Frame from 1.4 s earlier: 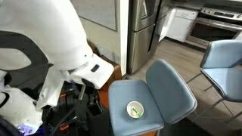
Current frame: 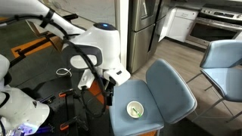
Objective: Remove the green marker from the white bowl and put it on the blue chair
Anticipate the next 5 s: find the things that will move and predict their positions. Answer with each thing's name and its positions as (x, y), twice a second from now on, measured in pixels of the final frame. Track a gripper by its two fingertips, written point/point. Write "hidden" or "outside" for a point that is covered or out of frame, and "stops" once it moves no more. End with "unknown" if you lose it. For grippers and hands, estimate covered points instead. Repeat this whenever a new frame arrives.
green marker: (137, 112) (137, 112) (137, 112) (137, 112) (136, 112) (136, 112) (136, 112) (139, 111) (141, 110) (140, 105) (137, 98)
gripper: (111, 104)/(112, 90) (116, 106)/(121, 95) (125, 107)/(130, 97) (133, 106)/(138, 98) (133, 109)/(139, 102) (132, 112)/(139, 105) (132, 114)/(139, 109) (134, 113)/(138, 110) (139, 114)/(141, 112) (139, 100)/(141, 98) (133, 91)/(134, 90)

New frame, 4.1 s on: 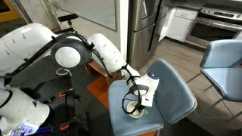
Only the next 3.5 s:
green marker: (142, 110) (139, 103) (136, 97) (132, 90) (128, 92) (124, 95) (122, 98) (121, 100)
gripper: (140, 112)/(142, 111) (137, 95)/(139, 93) (133, 92)/(134, 90) (131, 93)/(132, 92) (126, 94)/(127, 92) (121, 96)/(122, 95) (121, 98)/(122, 95) (121, 100)/(125, 94)

